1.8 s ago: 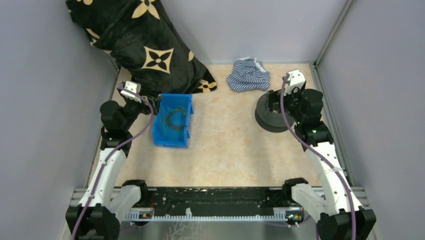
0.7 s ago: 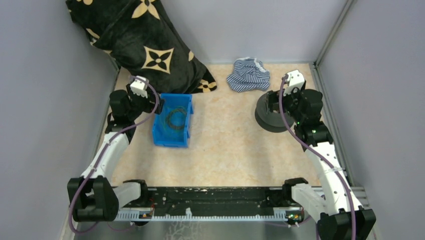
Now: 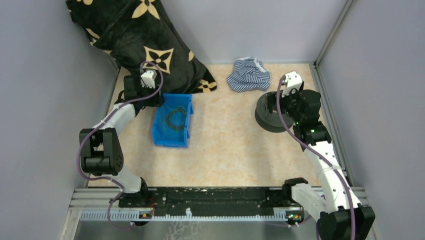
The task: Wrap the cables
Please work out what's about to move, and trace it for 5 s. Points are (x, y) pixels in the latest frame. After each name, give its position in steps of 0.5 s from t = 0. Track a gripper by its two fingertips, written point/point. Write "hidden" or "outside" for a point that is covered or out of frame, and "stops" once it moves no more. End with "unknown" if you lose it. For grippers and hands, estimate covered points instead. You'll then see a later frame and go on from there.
blue plastic bin: (173, 120) (173, 121) (187, 120) (196, 119) (199, 120) stops
thin green cable: (174, 119) (172, 120) (186, 120) (197, 119) (200, 119) (202, 121) (202, 121) (202, 120) (196, 105) (222, 106) (246, 116)
black coiled cable: (177, 119) (177, 119) (191, 119) (199, 119) (202, 119) stops
robot's left gripper: (157, 99)/(165, 100) (161, 102)/(163, 102) (179, 102)/(179, 102) (183, 101)/(184, 101) (186, 102)/(190, 101) (183, 102)/(192, 101) (153, 94)/(165, 89) (148, 88)/(160, 83) (150, 87)/(163, 85) (168, 93)/(182, 95) (179, 97)/(192, 104)
robot's right gripper: (264, 99)/(285, 92) (264, 100)/(284, 92) (255, 104)/(273, 96) (227, 103)/(240, 91) (221, 103)/(234, 91) (205, 107)/(215, 96) (199, 116)/(206, 104) (202, 118)/(203, 116) (201, 94)/(201, 94) (237, 65)/(237, 65) (256, 104)/(256, 104)

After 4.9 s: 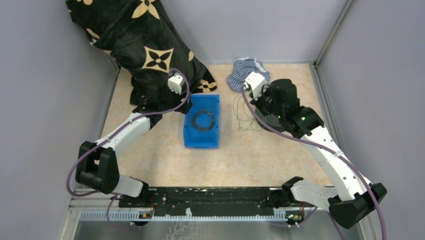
blue plastic bin: (201, 121) (201, 121) (201, 122) (197, 125) (186, 126) (172, 122) (163, 120) stops
thin green cable: (246, 114) (246, 129) (246, 141) (248, 144) (248, 144) (248, 144) (248, 144) (248, 144) (248, 144) (248, 144) (246, 139)
black coiled cable: (203, 121) (203, 121) (203, 121) (199, 123) (188, 125) (176, 121) (168, 119) stops
robot's left gripper: (179, 98)/(192, 104) (182, 102)/(195, 108) (186, 103)/(194, 106) (187, 106)/(190, 107) (173, 104)/(176, 105) (154, 100)/(156, 101) (150, 100)/(158, 102) (145, 96)/(159, 98) (140, 85)/(159, 89) (150, 79)/(167, 88) (159, 84)/(174, 95)
robot's right gripper: (256, 99)/(257, 99) (252, 130)/(255, 126) (248, 133)/(255, 124) (248, 133)/(255, 124) (248, 133)/(255, 124) (249, 132)/(256, 124) (249, 131)/(257, 122) (249, 132)/(258, 121) (242, 129)/(255, 117) (240, 134)/(249, 127) (244, 133)/(244, 133)

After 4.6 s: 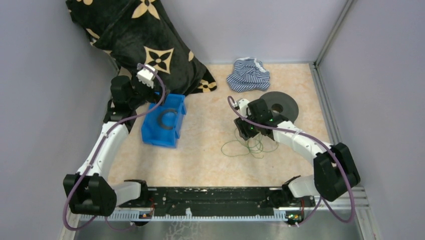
thin green cable: (248, 144) (245, 138) (243, 131) (242, 127) (242, 127) (241, 123) (240, 113) (240, 103) (238, 93) (227, 81) (221, 72)
robot's left gripper: (152, 81)/(169, 90) (162, 85)/(176, 96) (194, 92)/(201, 108) (211, 92)/(216, 104) (217, 96)/(219, 102) (217, 100)/(217, 100) (208, 105)/(208, 105) (185, 96)/(185, 96) (174, 76)/(174, 76) (152, 55)/(152, 55) (130, 38)/(130, 38)
robot's right gripper: (241, 135)/(247, 130) (243, 131)/(244, 131) (236, 100)/(237, 100) (230, 94)/(231, 94) (229, 95)/(229, 94) (245, 81)/(246, 81) (262, 74)/(264, 73) (291, 68)/(293, 67) (308, 65)/(310, 65) (329, 62)/(331, 62) (350, 64)/(351, 64)

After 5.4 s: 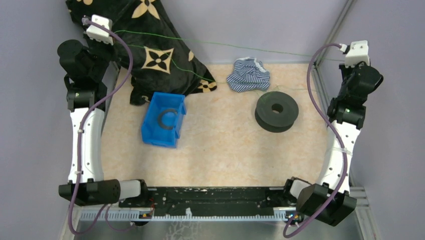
thin green cable: (218, 64) (222, 74) (229, 84) (232, 93) (226, 97) (226, 99) (227, 105) (231, 114) (234, 116) (234, 113) (233, 112)
robot's left gripper: (115, 34)/(115, 34) (113, 36)/(113, 36) (163, 35)/(163, 35) (200, 52)/(200, 52) (196, 72)/(196, 72) (193, 70)/(193, 70) (191, 83)/(191, 83) (199, 116)/(200, 116) (206, 113)/(207, 125) (217, 104)/(220, 114) (225, 96)/(231, 100)
robot's right gripper: (364, 67)/(365, 67) (356, 70)/(356, 69) (310, 71)/(311, 70) (278, 77)/(278, 76) (276, 79)/(277, 78) (276, 81)/(276, 81) (275, 81)/(276, 81) (273, 79)/(273, 79) (262, 75)/(262, 75) (255, 72)/(255, 71) (242, 72)/(242, 72)

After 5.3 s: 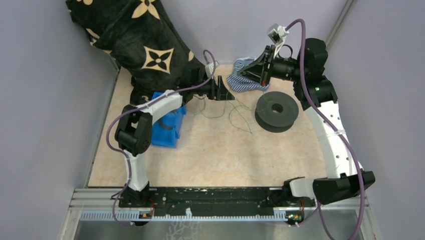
thin green cable: (232, 111) (232, 112) (232, 112) (232, 113) (229, 115) (222, 119) (215, 124) (217, 128) stops
robot's left gripper: (228, 97)/(235, 98) (233, 102)/(239, 101) (238, 102)/(245, 101) (243, 105)/(248, 104) (247, 101)/(247, 101) (216, 63)/(216, 63) (202, 46)/(202, 46) (229, 79)/(229, 79) (233, 89)/(233, 89) (234, 91)/(234, 91) (231, 87)/(233, 95)
robot's right gripper: (237, 72)/(237, 72) (235, 72)/(235, 72) (234, 72)/(234, 72) (234, 73)/(234, 73) (237, 77)/(237, 76) (238, 90)/(239, 89) (229, 111)/(239, 94) (234, 100)/(245, 86) (236, 97)/(243, 87) (235, 97)/(235, 96) (238, 94)/(238, 94)

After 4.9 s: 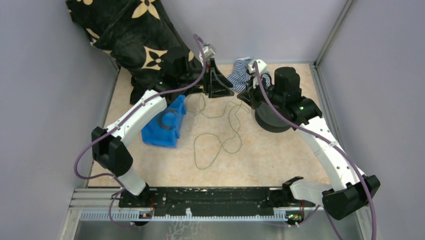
dark grey spool: (276, 111) (276, 111) (276, 111) (276, 111) (276, 111) (276, 111) (276, 111) (276, 113) (272, 113) (259, 114) (246, 115)
robot's left gripper: (232, 86)/(233, 93) (233, 94)/(234, 101) (241, 101)/(241, 102) (238, 102)/(238, 102) (217, 94)/(217, 94) (207, 89)/(207, 89) (207, 89)/(207, 89) (207, 89)/(207, 89) (206, 88)/(206, 88) stops
robot's right gripper: (238, 95)/(238, 95) (236, 87)/(236, 87) (236, 86)/(236, 86) (237, 90)/(244, 86) (254, 102)/(271, 92) (258, 120)/(274, 110) (260, 119)/(275, 108) (260, 123)/(273, 112) (260, 120)/(270, 112) (252, 107)/(264, 101) (240, 122)/(248, 119)

